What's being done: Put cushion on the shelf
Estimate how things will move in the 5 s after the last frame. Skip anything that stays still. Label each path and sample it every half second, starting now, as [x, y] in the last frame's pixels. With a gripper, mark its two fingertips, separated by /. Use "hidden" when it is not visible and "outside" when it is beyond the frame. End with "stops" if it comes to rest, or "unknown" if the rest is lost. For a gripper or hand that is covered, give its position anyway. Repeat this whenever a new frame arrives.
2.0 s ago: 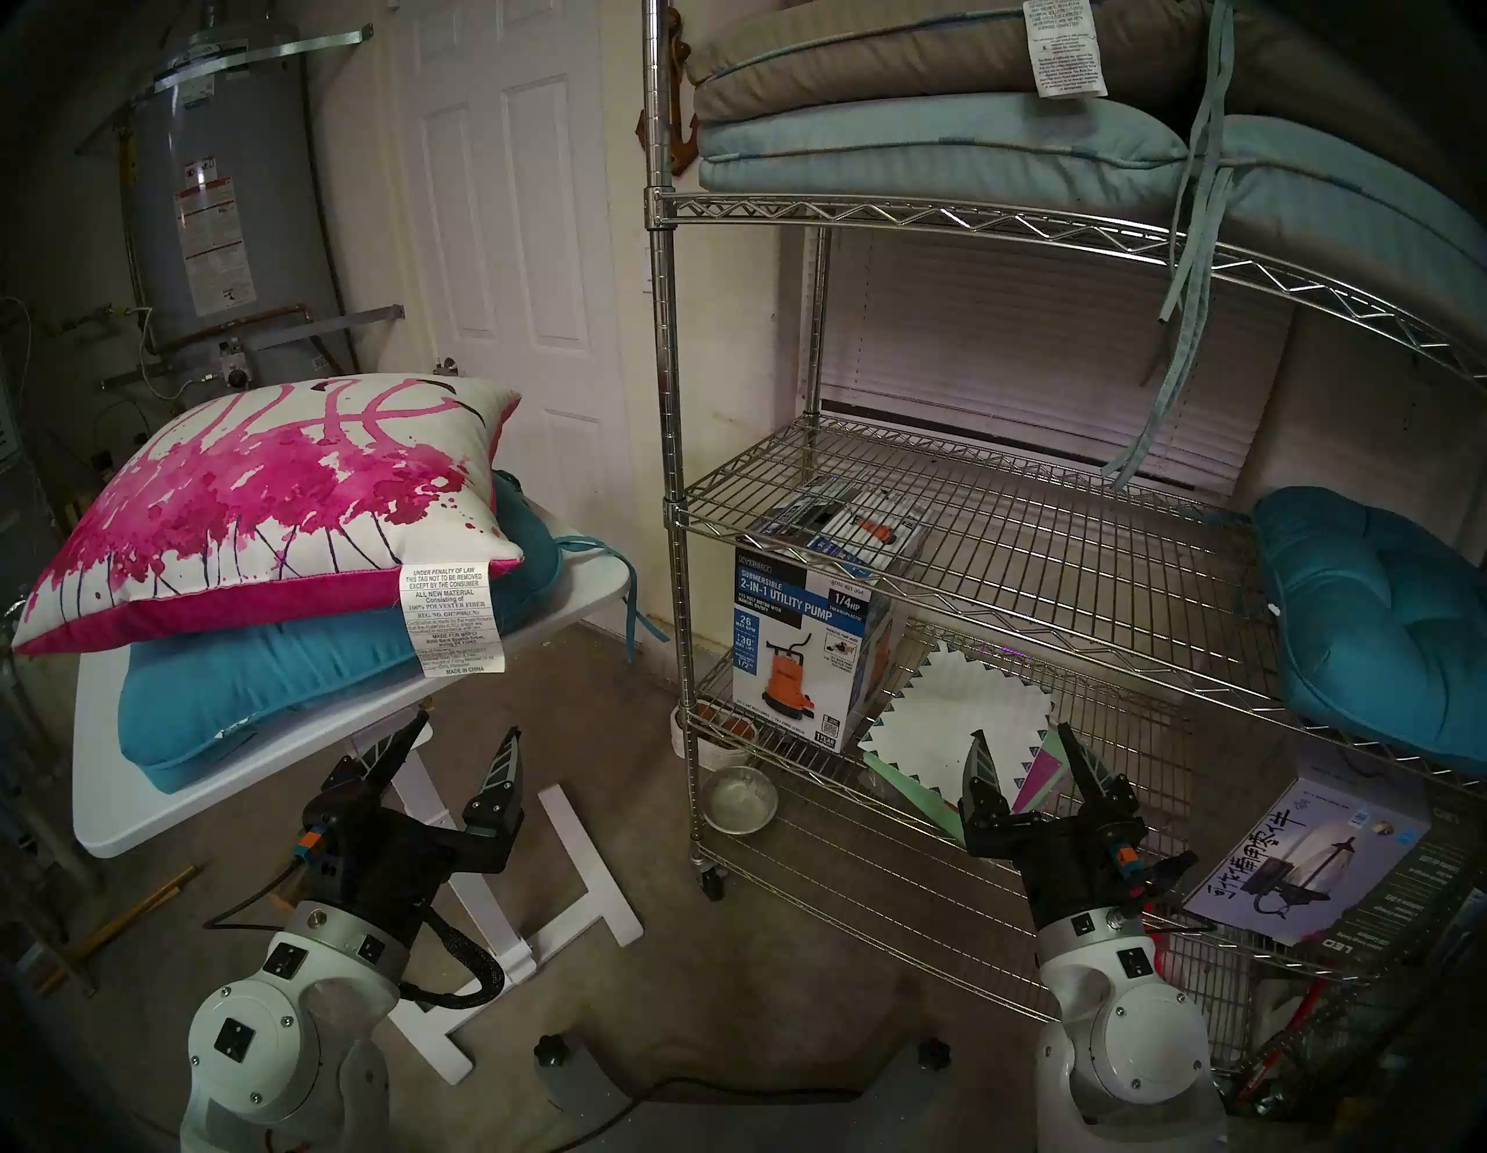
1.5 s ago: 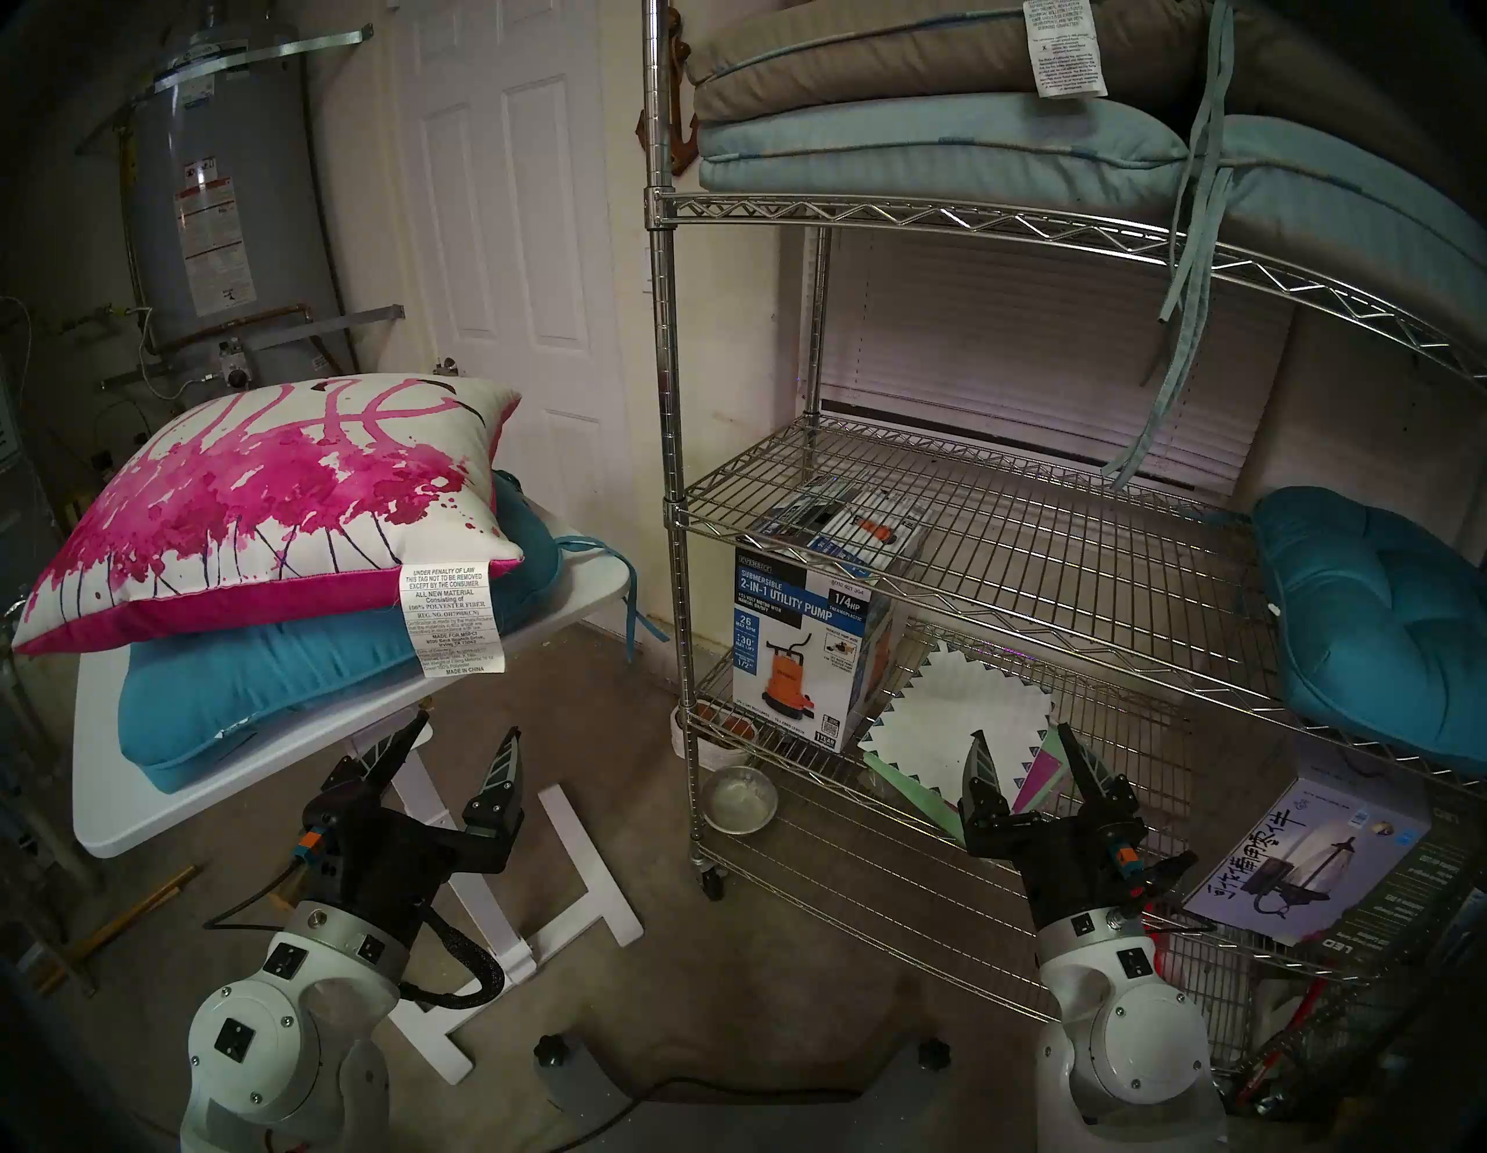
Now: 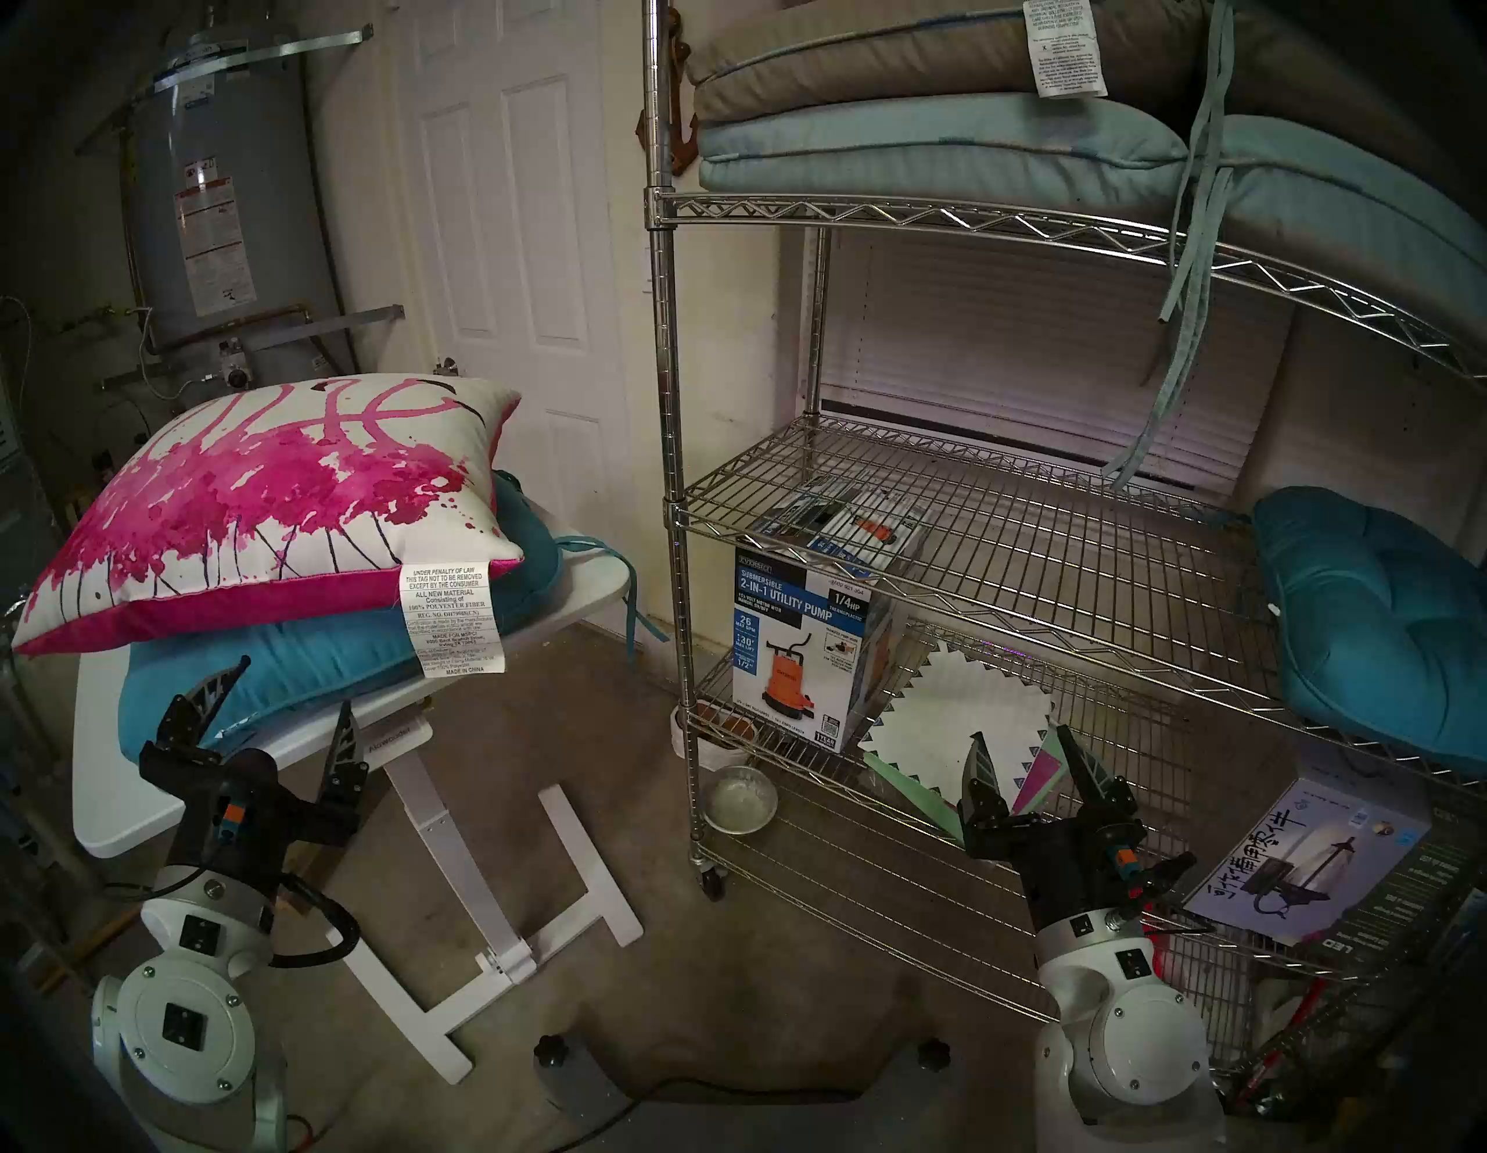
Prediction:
robot's left gripper: [248, 669]/[350, 704] [158, 664]/[255, 704] [100, 659]/[164, 713] outside outside outside outside/[100, 634] [102, 530]/[126, 602] [102, 523]/[127, 593] stops
robot's right gripper: [1056, 735]/[976, 734] [1055, 736]/[976, 735] [1055, 736]/[975, 736] [1055, 736]/[975, 736] [1055, 736]/[976, 736] [1055, 736]/[976, 736] [1055, 736]/[976, 736] [1055, 736]/[976, 736] [1055, 736]/[976, 735] [1025, 731]/[941, 745] [957, 689]/[867, 727]

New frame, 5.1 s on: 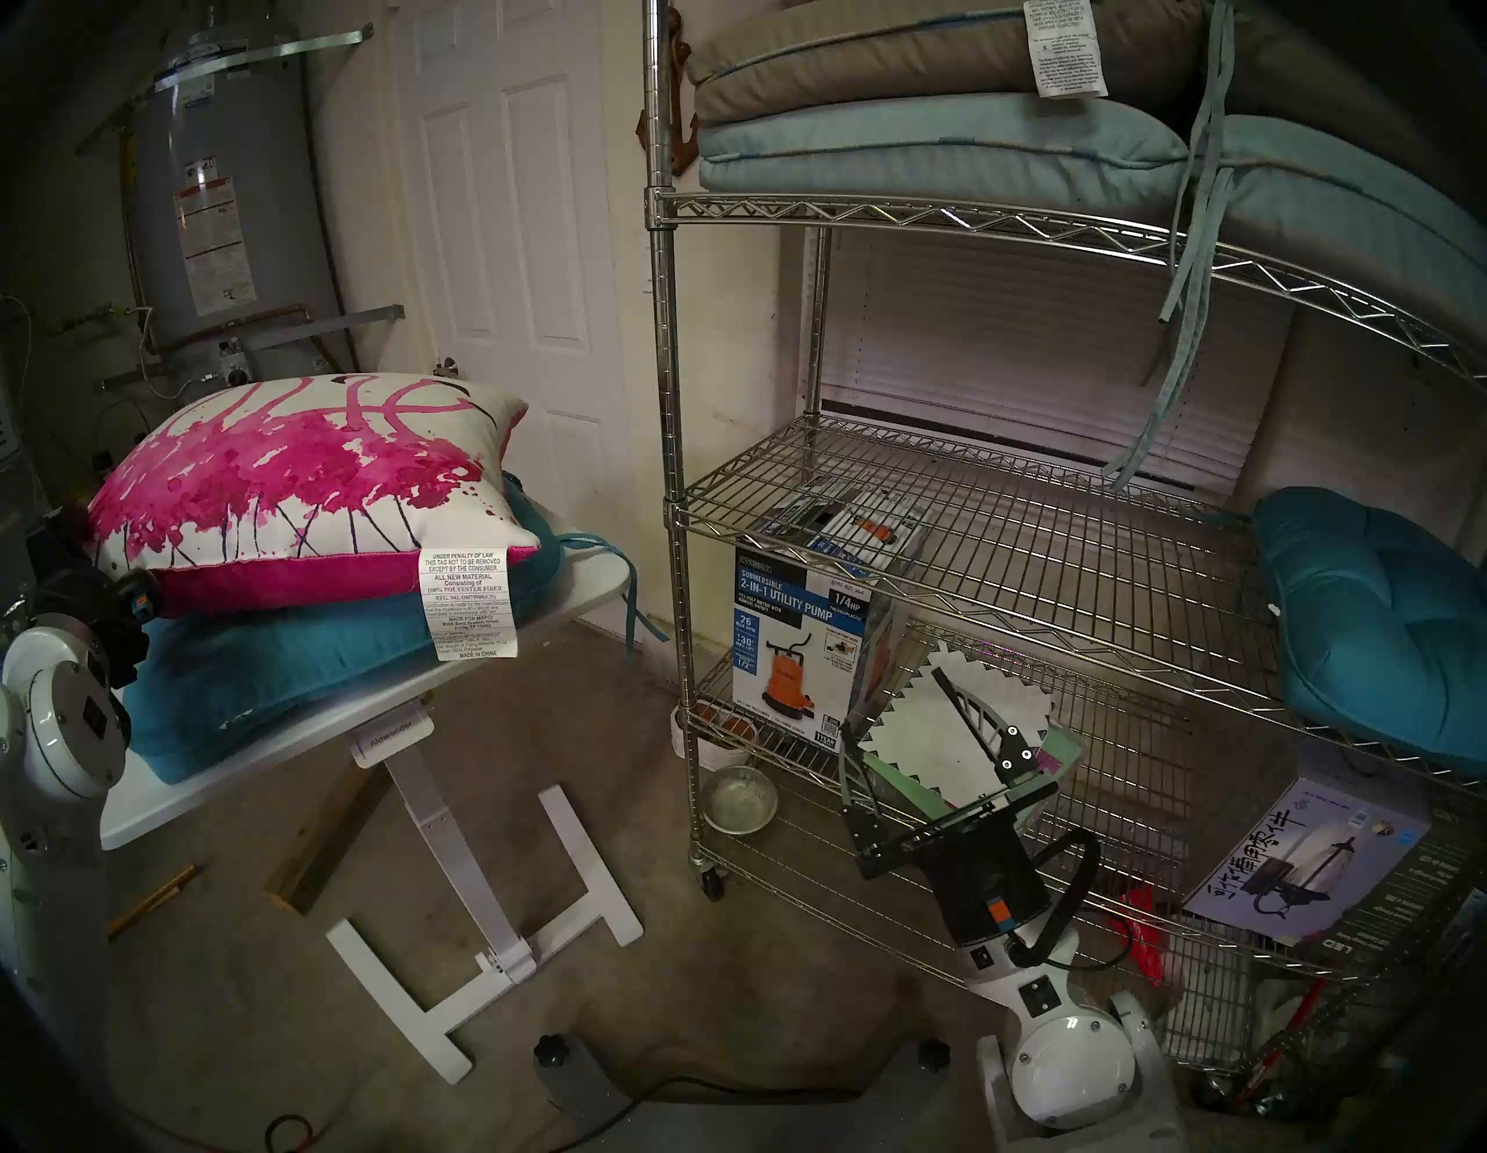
robot's right gripper: [945, 683]/[856, 724] [862, 640]/[773, 703] [771, 609]/[686, 684] [703, 553]/[617, 631] [703, 528]/[613, 603] [594, 578]/[529, 656] [532, 565]/[484, 643] [503, 541]/[465, 616] [495, 503]/[460, 576] [470, 485]/[437, 558] [463, 472]/[428, 545]

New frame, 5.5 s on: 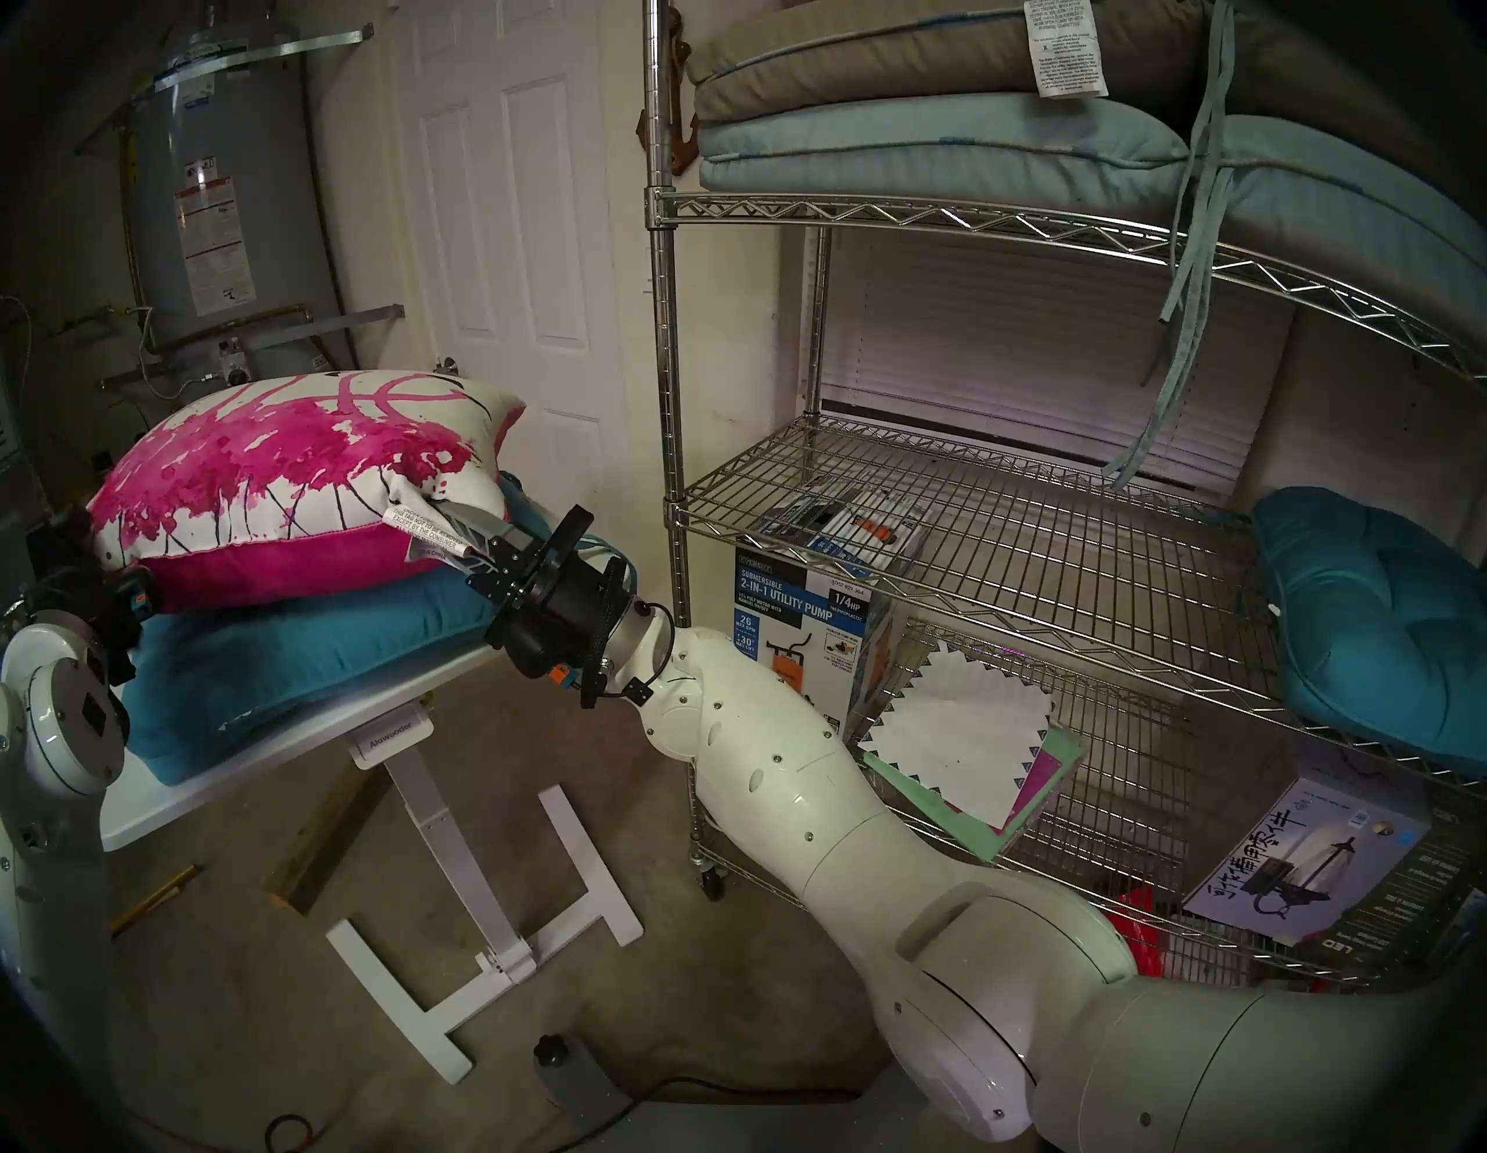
pink flamingo cushion: [307, 488] [305, 490] [342, 477] [400, 456] [458, 444] [497, 430] [532, 422] [575, 413] [611, 409] [653, 416] [720, 436]
robot's left gripper: [102, 515]/[125, 585] [110, 543]/[114, 554] [137, 515]/[142, 526] [212, 456]/[217, 468] [278, 413]/[284, 426] [321, 367]/[327, 381] [358, 335]/[364, 350] [423, 309]/[430, 325] [502, 283]/[509, 301] [550, 250]/[556, 268] [632, 260]/[637, 277]
robot's right gripper: [448, 466]/[409, 540] [423, 511]/[419, 517] [464, 495]/[460, 501] [556, 455]/[552, 459] [654, 443]/[649, 447] [725, 444]/[720, 447] [765, 434]/[759, 437] [824, 419]/[818, 422] [888, 410]/[883, 413] [930, 401]/[924, 404] [1009, 388]/[1003, 391]

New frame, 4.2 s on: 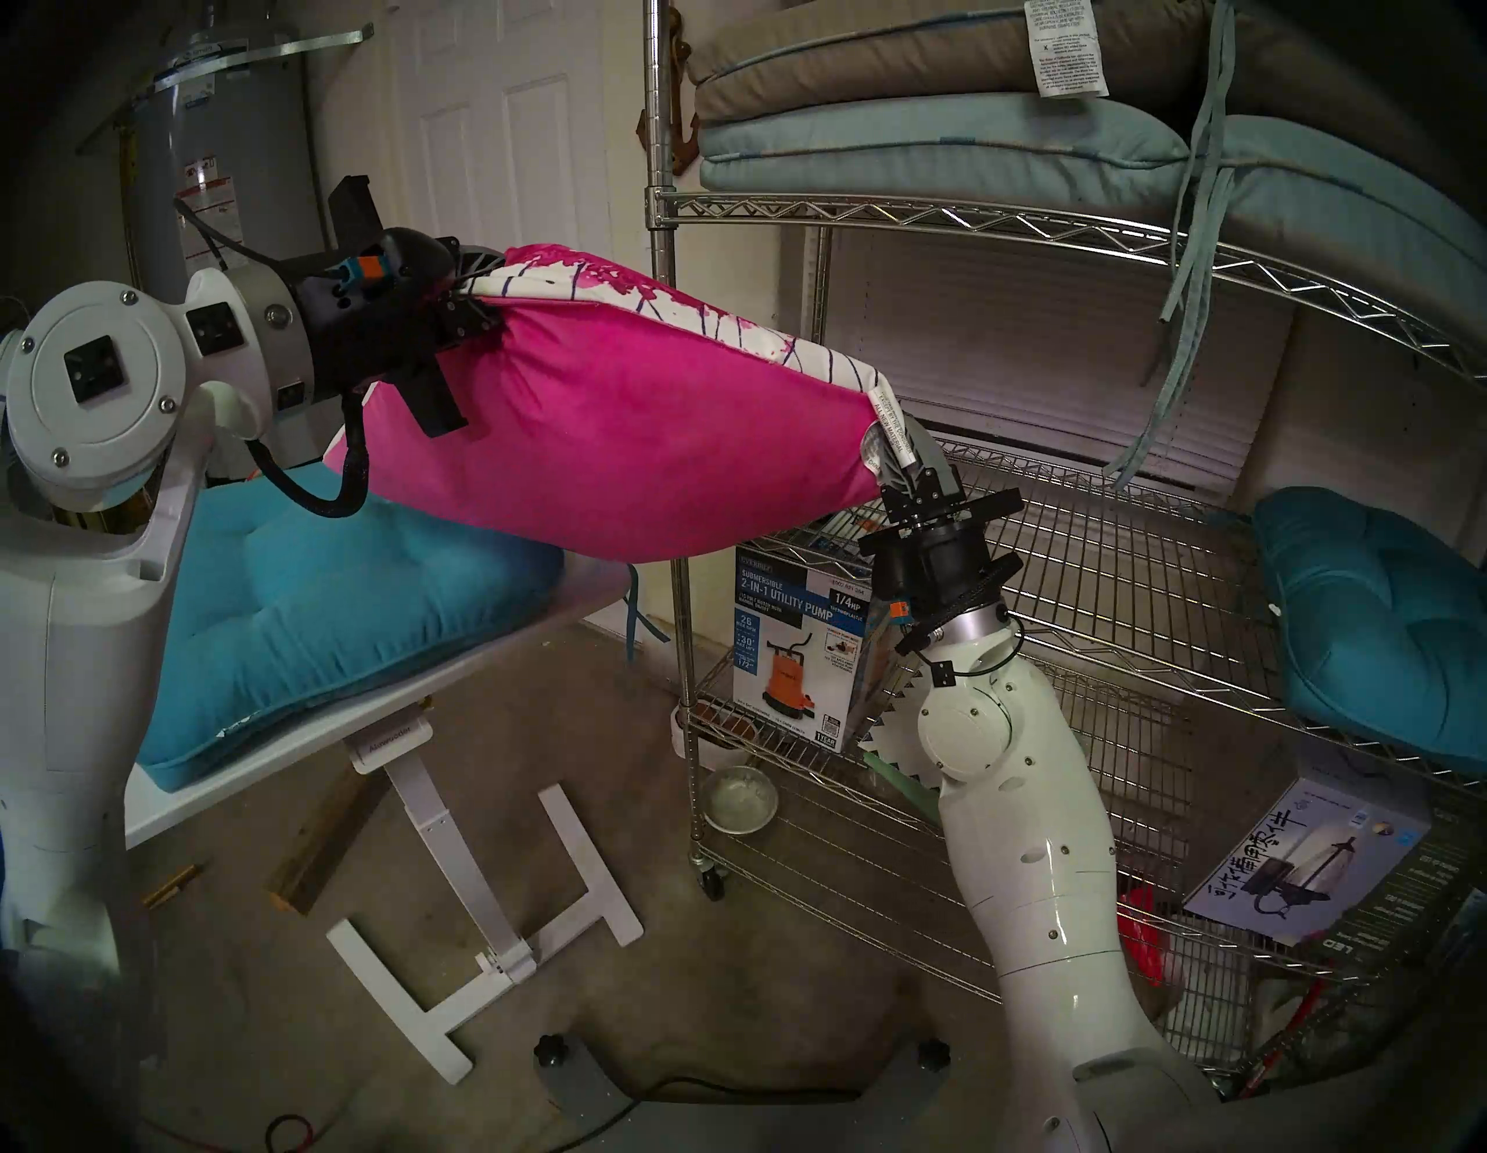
pink flamingo cushion: [623, 409] [674, 421] [750, 446] [792, 455] [833, 463] [858, 478] [855, 487] [870, 494] [892, 502] stops
robot's left gripper: [520, 266]/[527, 284] [576, 251]/[582, 268] [655, 261]/[659, 276] [686, 231]/[690, 245] [738, 238]/[742, 251] [762, 288]/[764, 299] [750, 306]/[752, 316] [763, 317]/[764, 326] [814, 326]/[814, 335] stops
robot's right gripper: [905, 406]/[900, 409] [957, 393]/[951, 396] [1033, 385]/[1027, 387] [1074, 338]/[1069, 340] [1112, 318]/[1107, 320] [1119, 322]/[1115, 325] [1091, 321]/[1087, 323] [1085, 330]/[1081, 333] [1119, 349]/[1116, 352] [1114, 363]/[1111, 365] [1093, 369]/[1090, 372]

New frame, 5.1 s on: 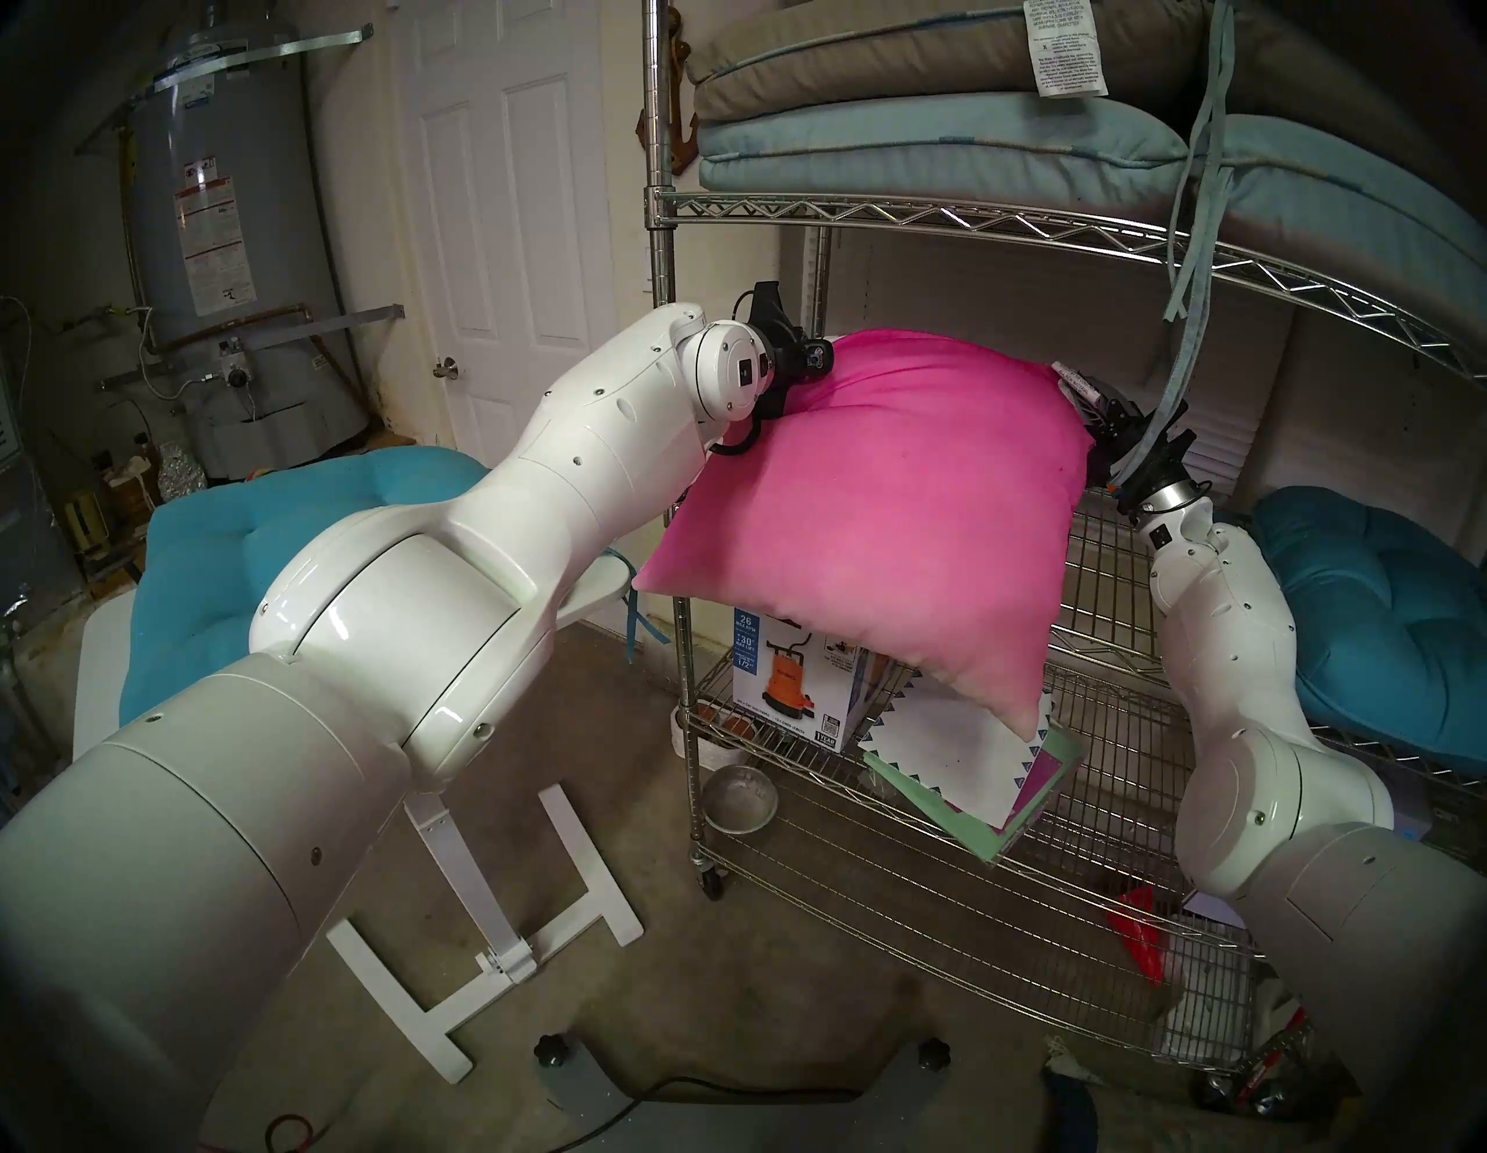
robot's left gripper: [808, 336]/[808, 344] [809, 335]/[809, 343] [801, 340]/[801, 348] [796, 345]/[794, 352] [777, 346]/[776, 353] [783, 349]/[780, 355] [795, 349]/[792, 355] [810, 340]/[807, 346] [843, 311]/[810, 364] [819, 294]/[792, 350] [771, 313]/[754, 371]
robot's right gripper: [1090, 370]/[1087, 374] [1082, 374]/[1078, 377] [1068, 377]/[1065, 380] [1056, 377]/[1053, 381] [1036, 361]/[1034, 364] [1037, 367]/[1034, 371] [1042, 379]/[1040, 382] [1050, 391]/[1048, 394] [1067, 378]/[1035, 429] [1080, 337]/[1036, 384] [1086, 326]/[1030, 366]

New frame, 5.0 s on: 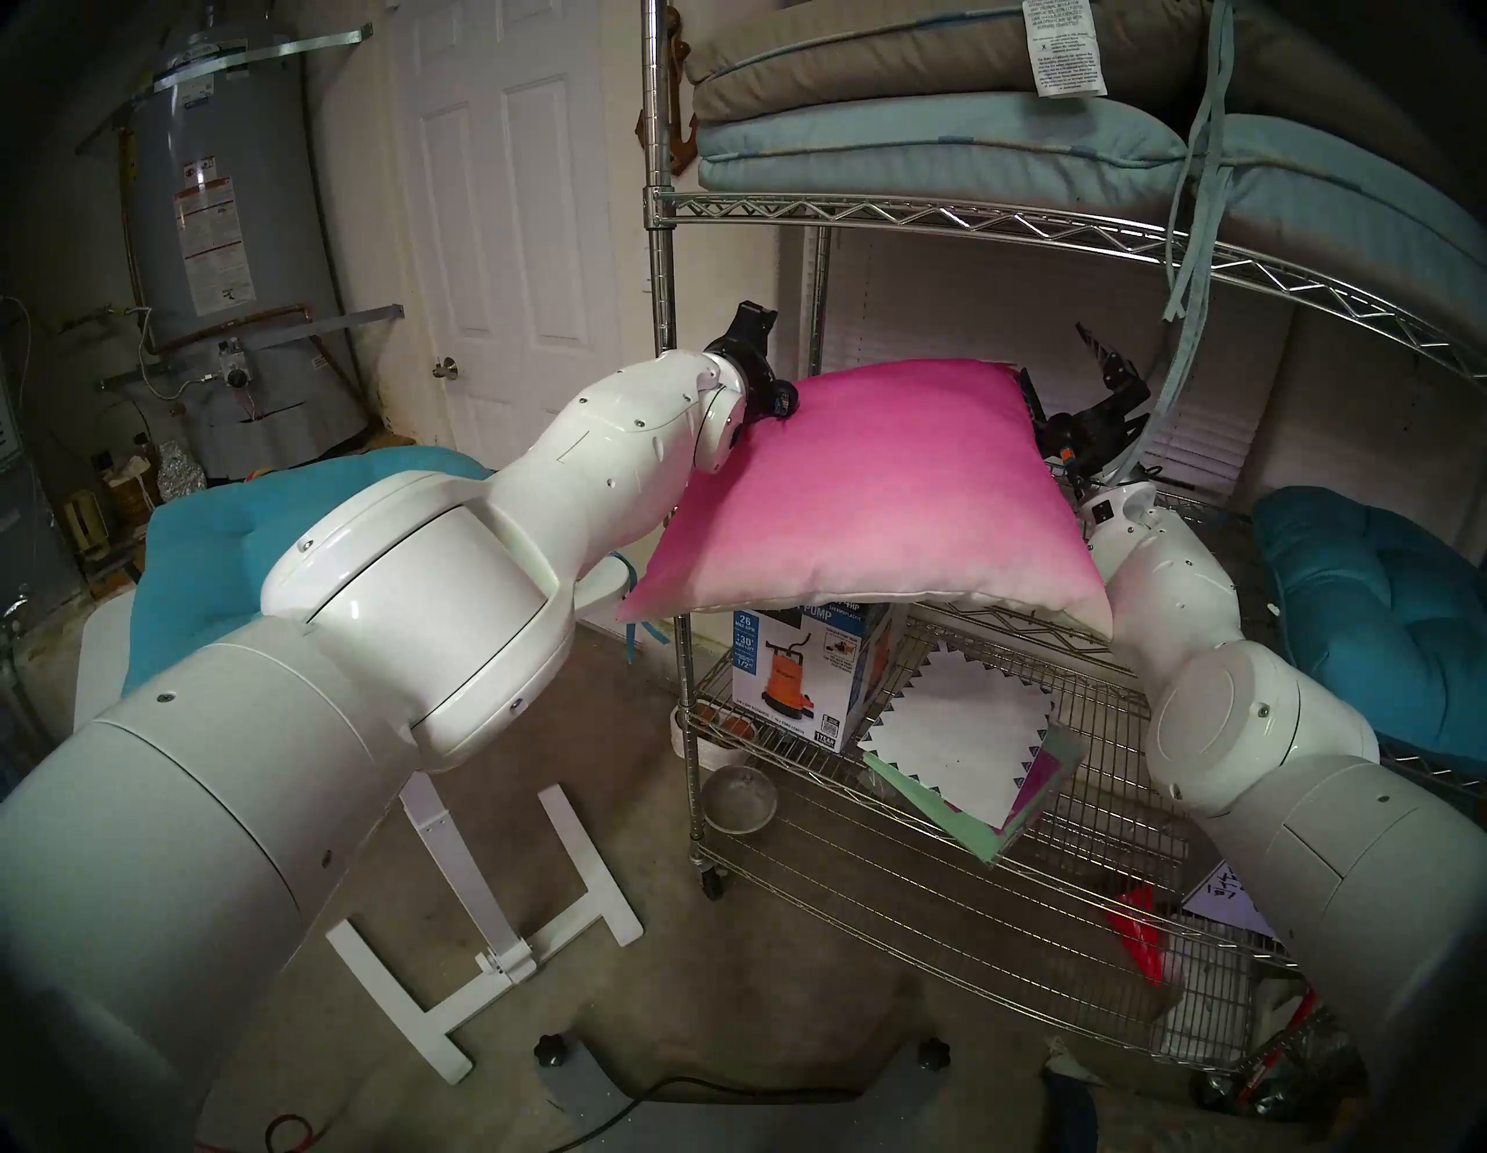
pink flamingo cushion: [869, 488] [867, 490] [885, 495] [899, 501] [909, 505] [911, 507] [913, 509] stops
robot's left gripper: [771, 313]/[754, 371] [752, 313]/[742, 372] [795, 290]/[790, 353] [817, 285]/[816, 348] [825, 276]/[828, 341] [828, 273]/[835, 338] [829, 269]/[840, 335] [834, 264]/[847, 332] [858, 256]/[872, 326] [897, 279]/[910, 350] [930, 279]/[943, 353]
robot's right gripper: [1086, 326]/[1030, 366] [1114, 307]/[1048, 339] [1169, 300]/[1096, 321] [1214, 298]/[1138, 308] [1237, 297]/[1159, 299] [1242, 293]/[1163, 291] [1242, 290]/[1160, 286] [1250, 293]/[1165, 285] [1281, 308]/[1196, 291] [1308, 328]/[1225, 302] [1326, 357]/[1242, 326]

